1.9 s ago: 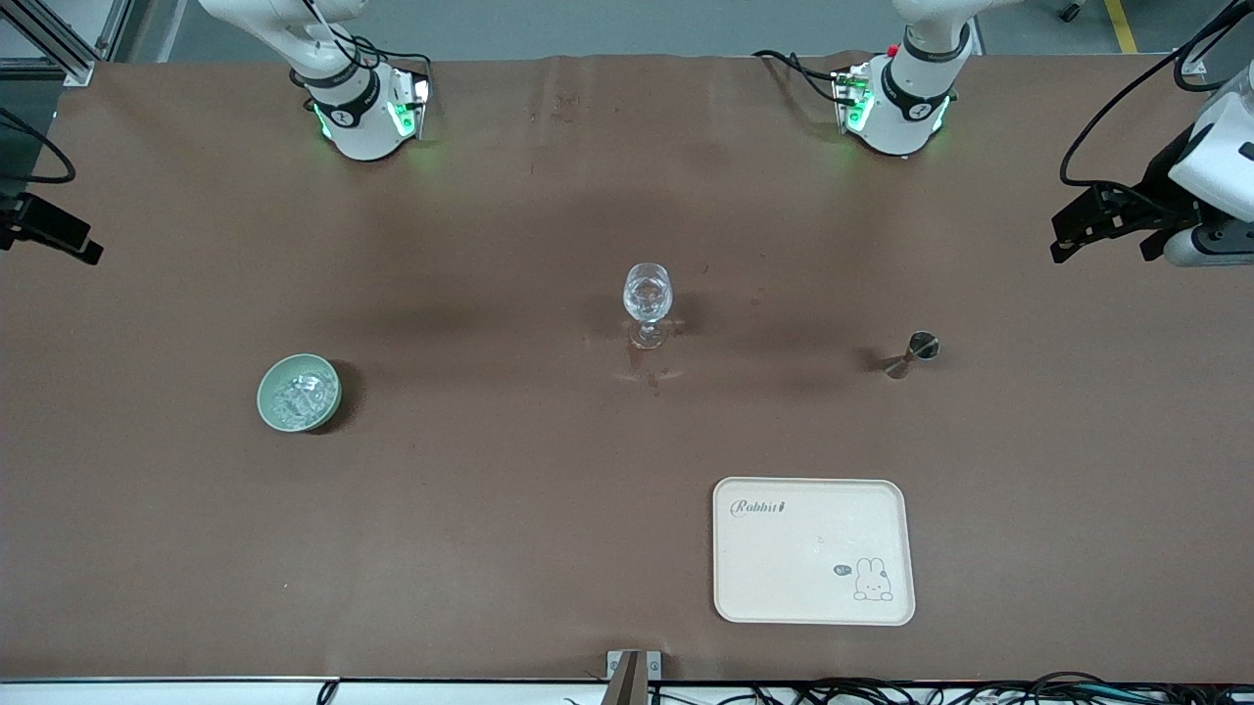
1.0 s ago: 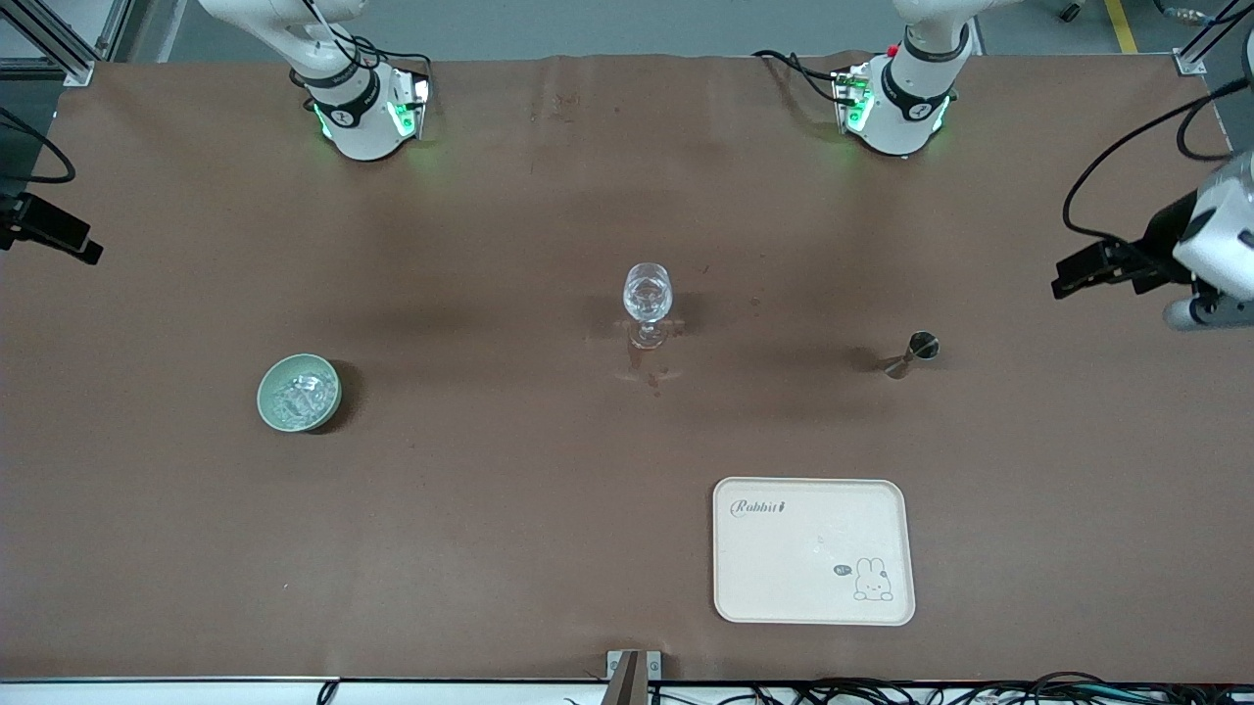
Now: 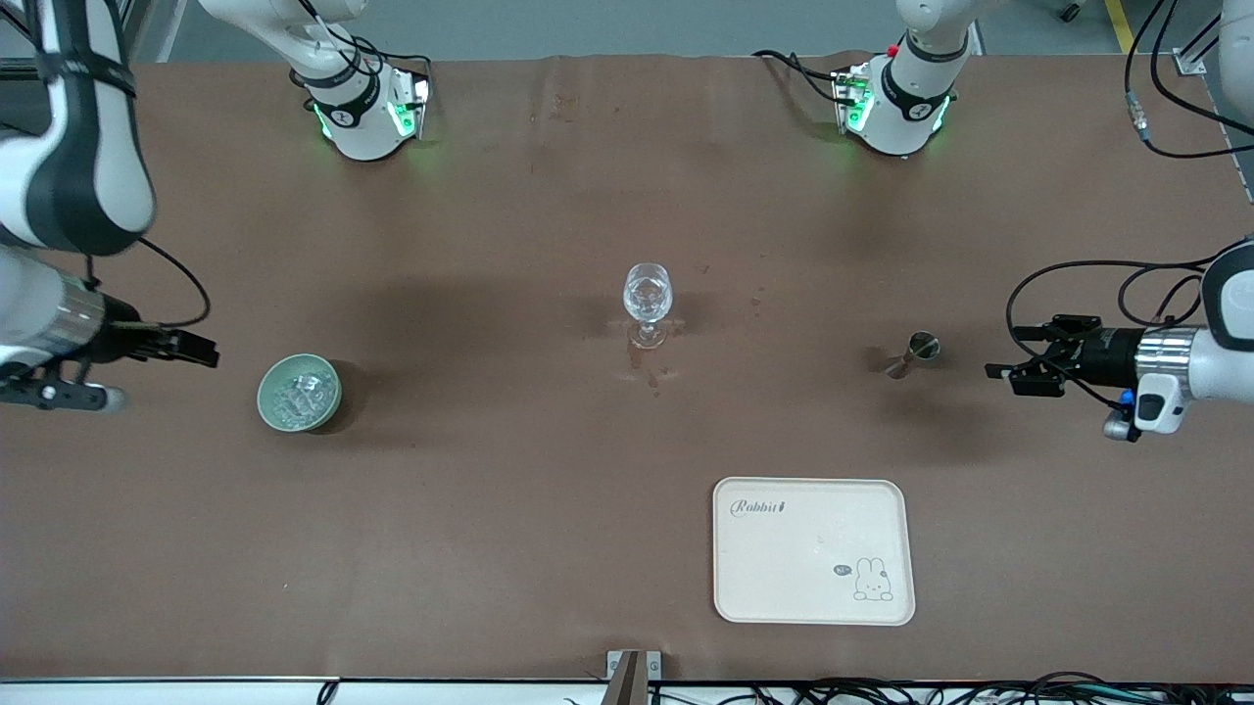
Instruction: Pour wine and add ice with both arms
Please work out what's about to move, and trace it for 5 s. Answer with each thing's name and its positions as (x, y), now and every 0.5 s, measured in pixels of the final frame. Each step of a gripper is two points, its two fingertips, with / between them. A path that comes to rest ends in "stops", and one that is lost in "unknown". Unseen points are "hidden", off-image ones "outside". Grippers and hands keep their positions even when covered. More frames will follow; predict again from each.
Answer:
metal jigger: (911, 356) (911, 356) (911, 356) (911, 356) (911, 356) (911, 356) (910, 356) (909, 356) (904, 356) (870, 345) (832, 338)
clear ice cube: (306, 388) (306, 388) (306, 388) (306, 388) (306, 388) (306, 388) (306, 388) (303, 386) (286, 378) (170, 332) (89, 288)
robot's left gripper: (986, 370)/(1011, 335) (958, 385)/(973, 348) (937, 386)/(948, 351) (911, 379)/(922, 349) (899, 376)/(909, 350) (898, 369)/(905, 353) (896, 366)/(902, 351) (897, 363)/(901, 353) (896, 362)/(899, 352) (868, 360)/(873, 349) (821, 338)/(827, 327)
robot's right gripper: (150, 355)/(214, 361) (230, 382)/(286, 385) (263, 376)/(314, 378) (284, 379)/(320, 379) (291, 378)/(319, 378) (293, 381)/(319, 382) (293, 380)/(320, 380) (299, 380)/(313, 380) (282, 374)/(296, 374) (173, 345)/(190, 346) (79, 262)/(100, 264)

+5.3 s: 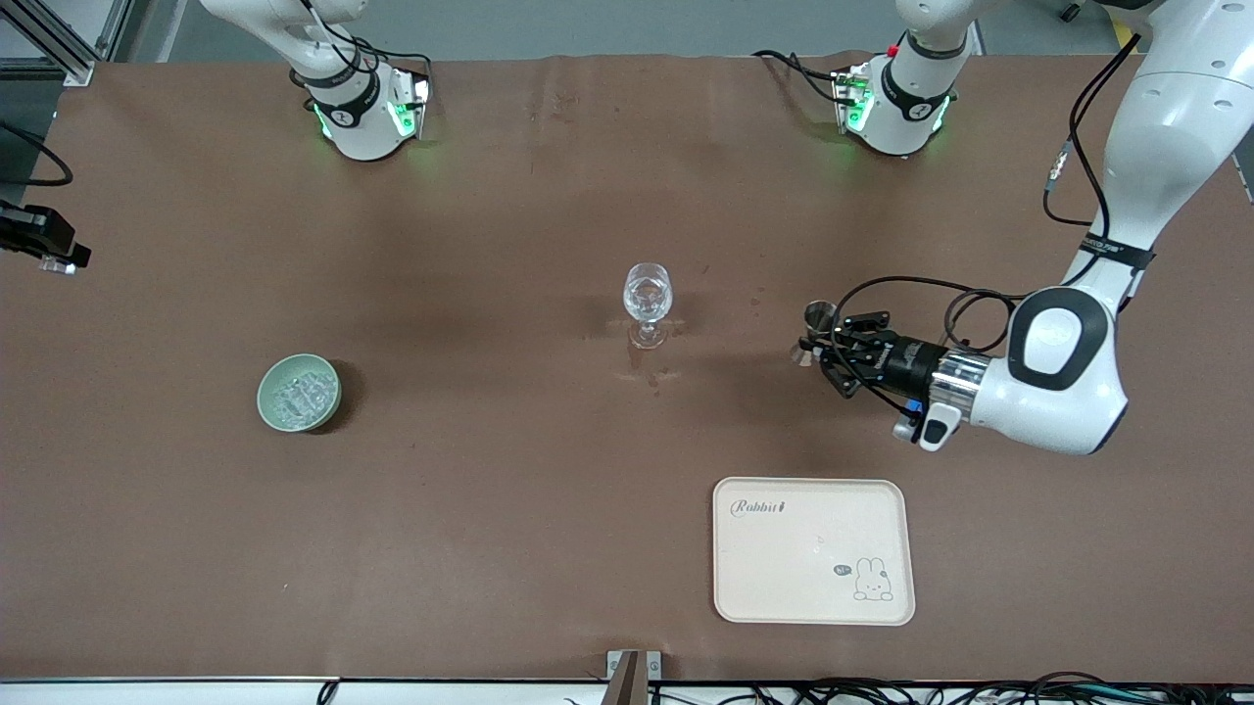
metal jigger: (811, 335) (750, 330) (702, 307) (681, 293) stops
robot's left gripper: (801, 341)/(808, 330) (735, 338)/(741, 326) (694, 316)/(700, 304) (685, 305)/(691, 293) (683, 303)/(688, 291) (673, 302)/(678, 290) (678, 307)/(682, 295) stops

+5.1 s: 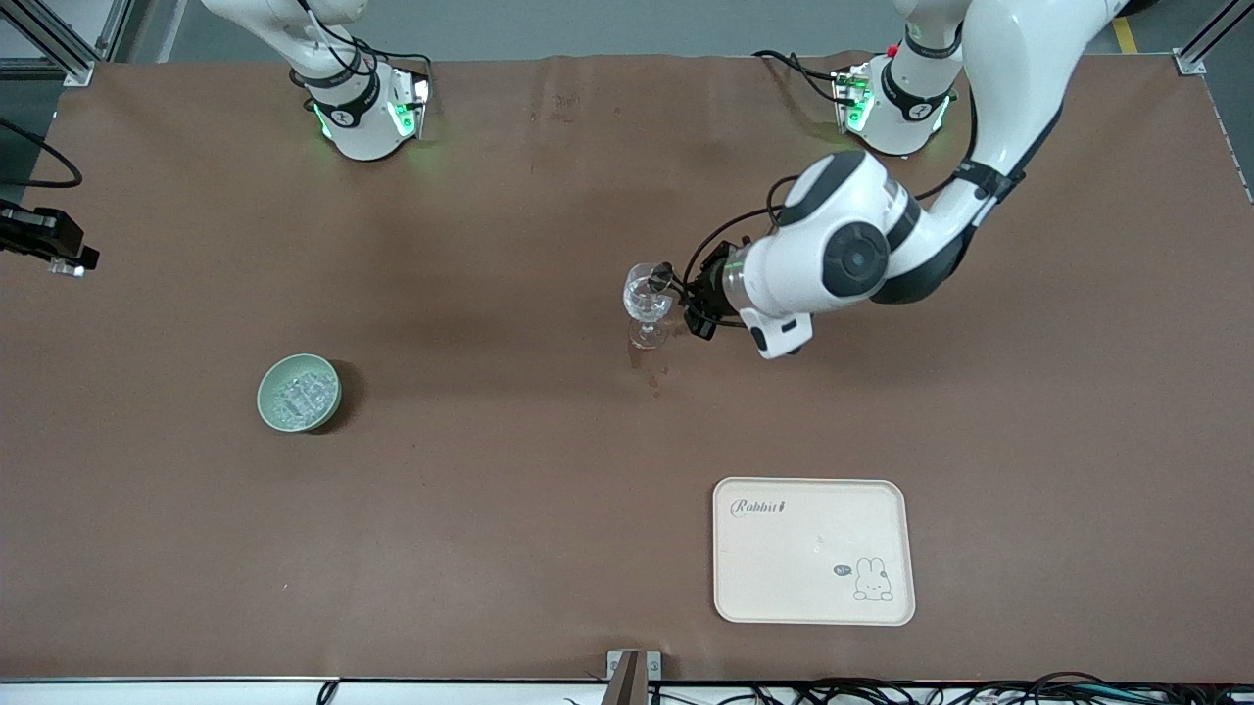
metal jigger: (674, 292) (728, 346) (789, 423) (843, 486) (867, 508) (864, 521) stops
clear ice cube: (69, 268) (134, 266) (366, 247) (563, 244) (646, 277) (655, 284) (658, 288) (658, 292) stops
robot's left gripper: (684, 302)/(688, 289) (738, 364)/(741, 350) (798, 448)/(798, 433) (834, 499)/(832, 484) (863, 519)/(859, 506) (861, 532)/(856, 520) (869, 545)/(855, 510) (935, 527)/(920, 471) (1011, 501)/(1007, 444) (1059, 474)/(1087, 426) (1104, 449)/(1169, 428)
robot's right gripper: (74, 259)/(95, 261) (136, 257)/(157, 259) (374, 207)/(394, 212) (563, 235)/(580, 240) (623, 260)/(638, 266) (635, 262)/(650, 268) (639, 268)/(653, 273) (636, 274)/(651, 279) (635, 276)/(650, 282) (629, 274)/(656, 284) (614, 275)/(659, 293)

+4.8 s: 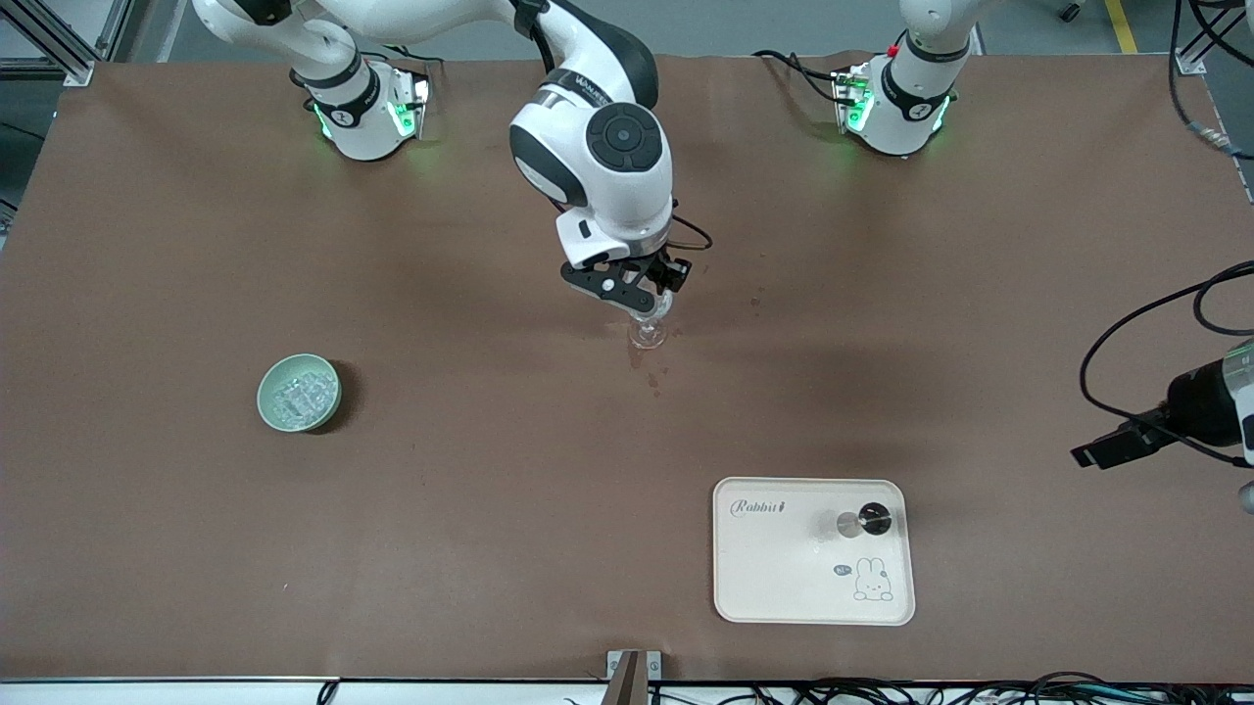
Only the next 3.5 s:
robot's left gripper: (1079, 458)/(1130, 428) (1129, 429)/(1210, 419) (1137, 401)/(1227, 393) (1123, 364)/(1216, 357) (1131, 336)/(1220, 336) (1074, 284)/(1159, 282) (1050, 231)/(1133, 229) (1045, 228)/(1128, 228)
robot's right gripper: (624, 273)/(659, 287) (545, 278)/(605, 307) (315, 262)/(386, 293) (91, 278)/(174, 304) (19, 257)/(103, 276) (26, 257)/(109, 272) stops

